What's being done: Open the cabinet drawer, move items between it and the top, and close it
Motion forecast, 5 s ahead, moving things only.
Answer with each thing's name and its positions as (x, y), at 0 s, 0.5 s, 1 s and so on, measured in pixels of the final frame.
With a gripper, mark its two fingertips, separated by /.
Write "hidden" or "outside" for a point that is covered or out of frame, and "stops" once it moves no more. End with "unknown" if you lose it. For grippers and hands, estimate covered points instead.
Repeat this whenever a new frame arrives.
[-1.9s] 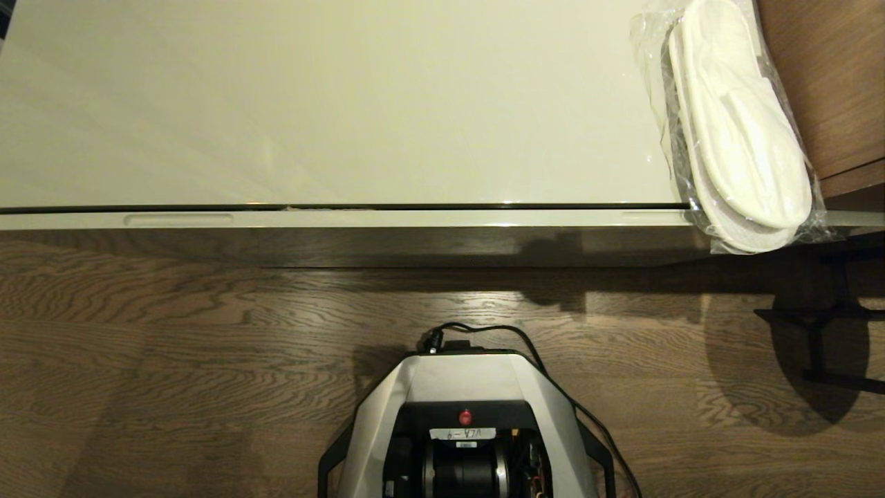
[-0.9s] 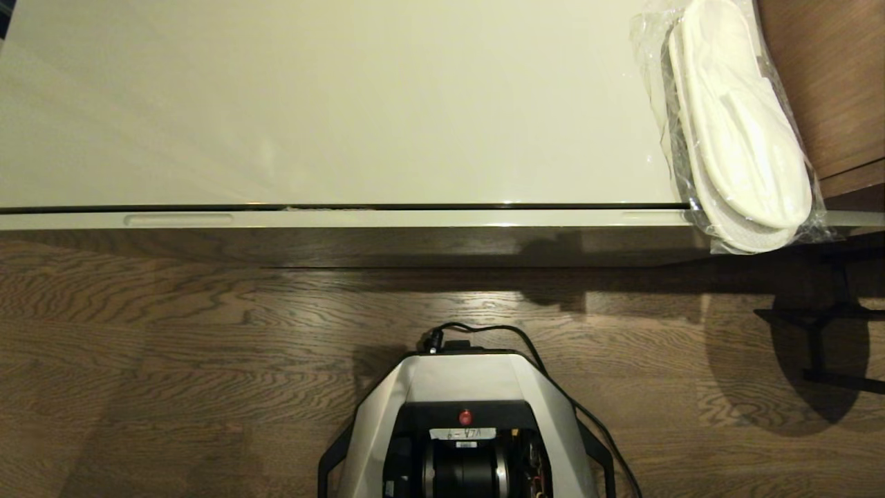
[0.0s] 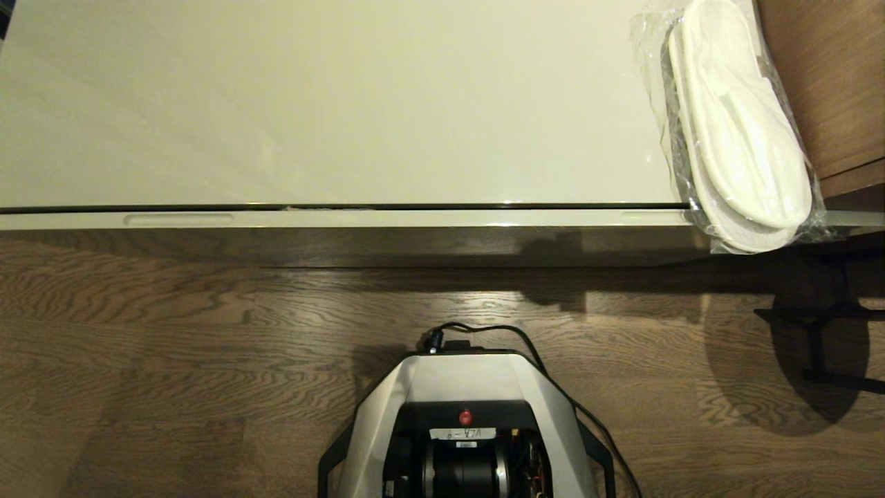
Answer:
glossy cabinet drawer: (440, 235) (440, 235) (440, 235) (440, 235) (440, 235) (440, 235) (440, 242) (440, 262) (437, 308) (436, 347) (436, 350)
grey-green denim shorts: hidden hidden hidden hidden hidden hidden hidden (307, 215) (303, 293) (300, 356) (301, 360)
robot's left gripper: outside outside (153, 188)/(156, 186) (207, 171)/(210, 169) (213, 193)/(215, 191) (216, 208)/(218, 207) (220, 229)/(222, 227) (232, 287)/(235, 286) (220, 313)/(222, 312) (179, 300)/(182, 298) (215, 364)/(218, 362)

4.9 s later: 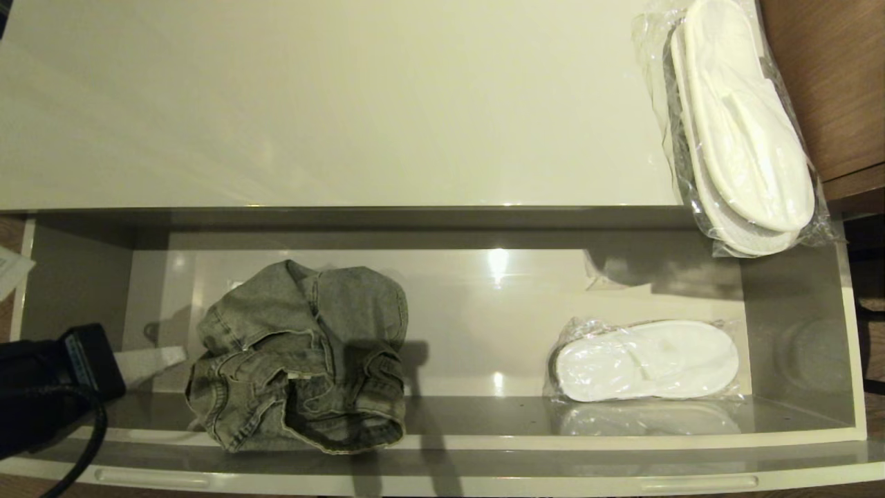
grey-green denim shorts: (301, 360) (301, 360) (301, 360) (301, 360) (301, 360) (300, 357) (299, 353) (294, 347) (279, 335) (265, 322) (224, 296)
robot's left gripper: (200, 347)/(203, 345) (224, 391)/(248, 377) (227, 389)/(277, 363) (243, 374)/(300, 346) (280, 383)/(339, 369) (270, 406)/(335, 401) (279, 399)/(332, 399) (309, 363)/(312, 362) (281, 307)/(284, 306) (209, 254)/(212, 252) (161, 214)/(165, 212)

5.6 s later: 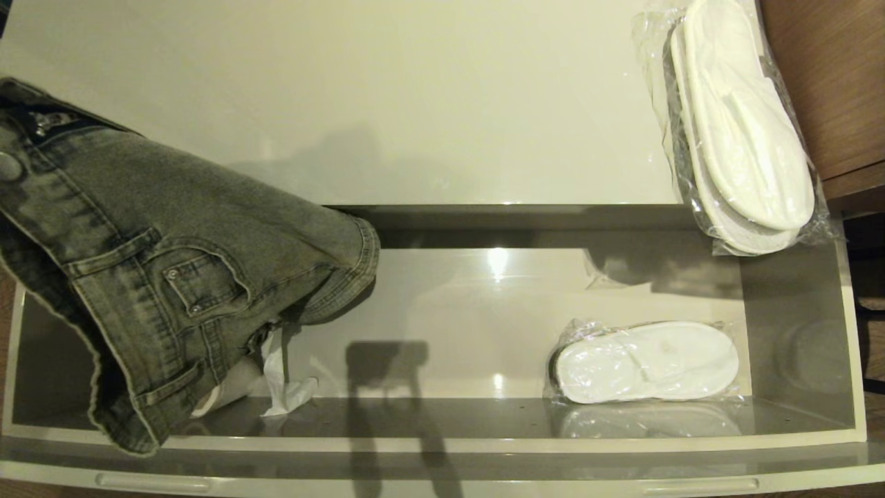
grey-green denim shorts: (159, 256) (128, 226) (132, 147) (150, 76) (213, 62) (207, 86) stops
robot's left gripper: outside outside outside outside outside (238, 136)/(270, 123) (224, 132)/(276, 105) (66, 185)/(128, 137) (43, 475)/(100, 462) outside outside

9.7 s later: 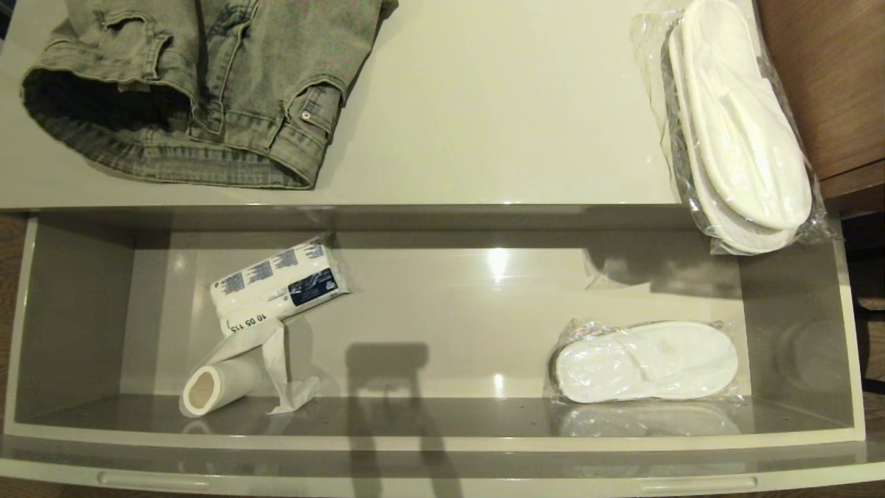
plastic-wrapped white slippers: (737, 127) (737, 127) (737, 127) (737, 127) (737, 126) (736, 118) (734, 105) (734, 96) (733, 86) stops
robot's right gripper: outside outside outside outside (855, 240)/(857, 239) (741, 182)/(743, 182) (703, 176)/(756, 165) (708, 168)/(794, 157) (684, 166)/(771, 168) (684, 179)/(759, 177) (692, 190)/(748, 186)

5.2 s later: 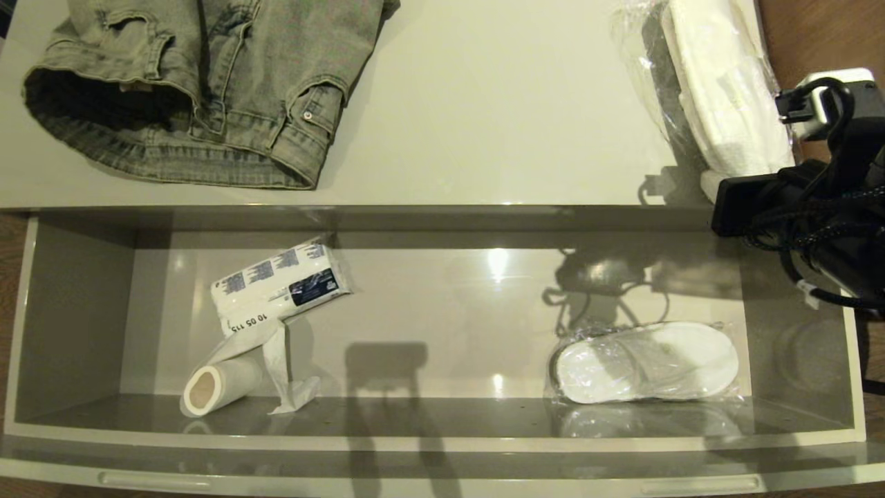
plastic-wrapped white slippers: (727, 86) (828, 99) (845, 140) (822, 269) (747, 367) (627, 367) (582, 359) (541, 350) (506, 341) (508, 329) (509, 317)
robot's right gripper: (712, 190)/(766, 185) (829, 172)/(855, 169) outside outside (866, 475)/(873, 451) (710, 428)/(714, 406) (610, 394)/(615, 376) (590, 411)/(613, 354) (646, 365)/(705, 305) outside outside

